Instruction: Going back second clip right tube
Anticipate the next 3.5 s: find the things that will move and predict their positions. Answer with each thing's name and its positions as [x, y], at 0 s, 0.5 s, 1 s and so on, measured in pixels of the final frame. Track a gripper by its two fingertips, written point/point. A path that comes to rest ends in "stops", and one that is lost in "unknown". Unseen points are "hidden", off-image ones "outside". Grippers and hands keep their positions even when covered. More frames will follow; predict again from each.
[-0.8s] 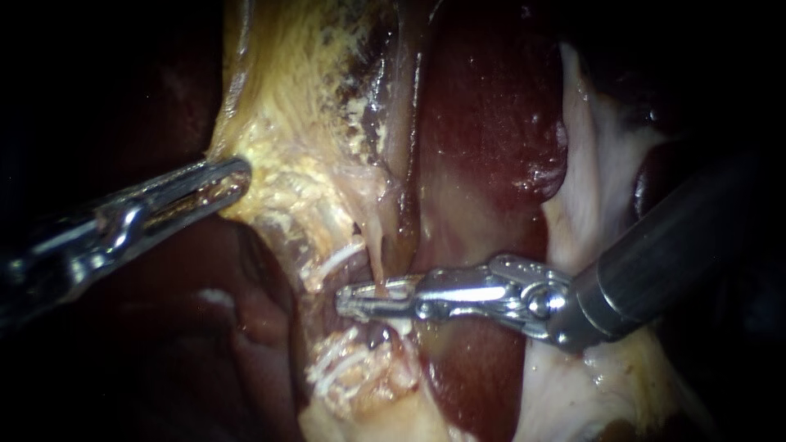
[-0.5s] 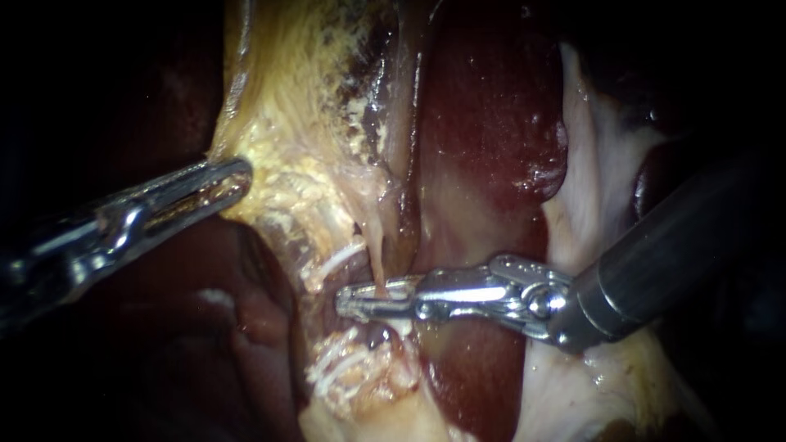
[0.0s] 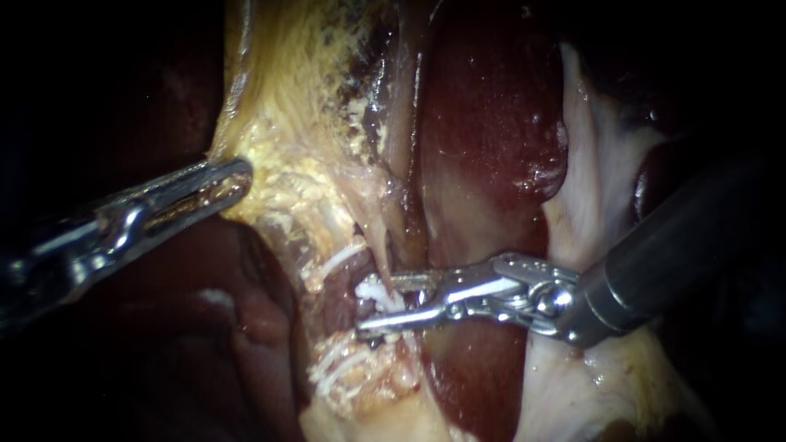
white surgical clip: [379, 295] [384, 295] [388, 295] [385, 295] [378, 297] [377, 299] [381, 301] [394, 304]
yellowish gallbladder: [319, 125] [319, 125] [319, 125] [319, 125] [319, 125] [319, 125] [324, 127] [345, 131]
left gripper: [247, 163]/[249, 179] [246, 163]/[249, 179] [246, 163]/[248, 179] [246, 163]/[249, 179] [247, 163]/[250, 179] [246, 164]/[250, 180] [252, 167]/[255, 183] [294, 169]/[298, 184]
right gripper: [381, 280]/[359, 331] [389, 272]/[368, 326] [397, 265]/[378, 321] [399, 257]/[389, 316] [396, 249]/[400, 310] [419, 236]/[427, 301] [458, 208]/[472, 286] [468, 206]/[484, 292]

